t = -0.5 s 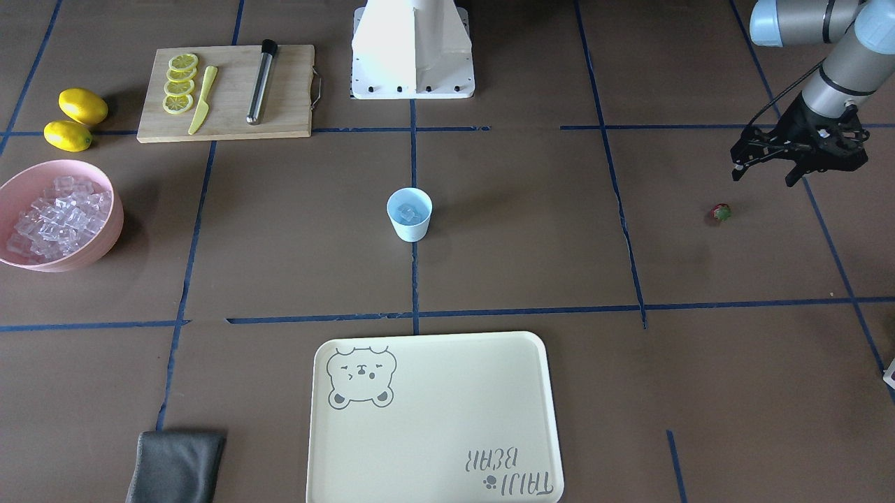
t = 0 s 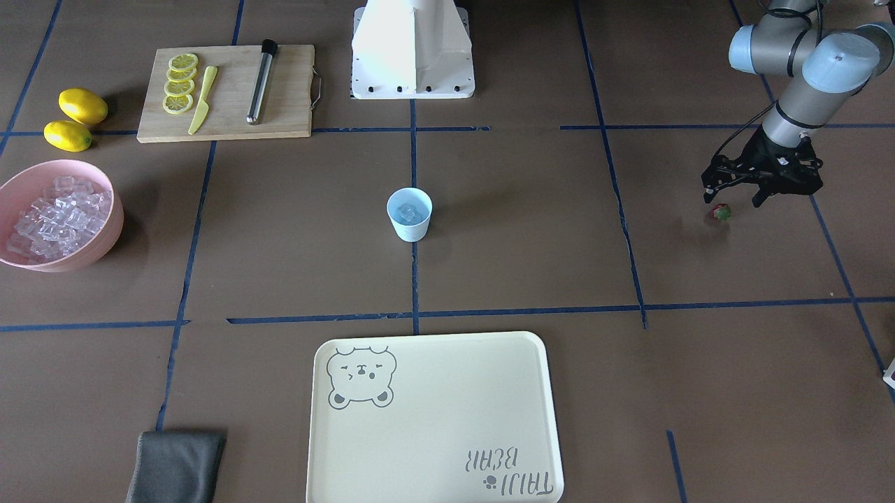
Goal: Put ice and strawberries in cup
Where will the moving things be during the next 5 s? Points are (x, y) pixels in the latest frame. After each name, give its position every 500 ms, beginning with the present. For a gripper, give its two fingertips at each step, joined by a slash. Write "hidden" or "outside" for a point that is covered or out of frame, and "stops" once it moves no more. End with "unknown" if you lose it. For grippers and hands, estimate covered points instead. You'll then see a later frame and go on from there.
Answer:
small red strawberry: (720, 212) (720, 212) (720, 212) (720, 212) (719, 207) (717, 199) (683, 158) (649, 117) (578, 128) (480, 173) (419, 204)
robot's left gripper: (752, 201)/(707, 197) (747, 208)/(704, 204) (746, 210)/(703, 206) (736, 212)/(708, 210) (727, 212)/(712, 211) (723, 200)/(709, 197) (728, 161)/(712, 159) (686, 106)/(666, 104) (556, 117)/(537, 116) (458, 176)/(440, 176) (425, 205)/(408, 206)

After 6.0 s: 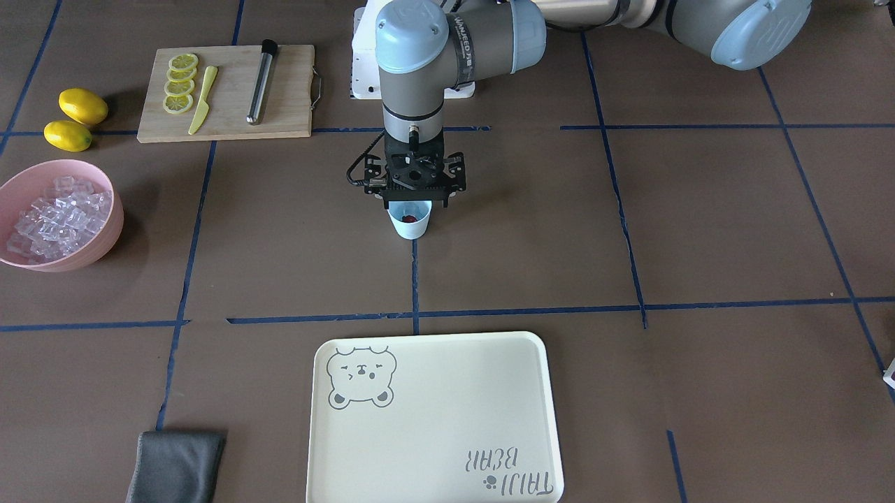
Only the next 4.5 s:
robot's left gripper: (443, 201)/(391, 202) (524, 208)/(469, 203) (702, 227)/(641, 214) (877, 206)/(814, 193) outside/(884, 154) outside outside outside stops

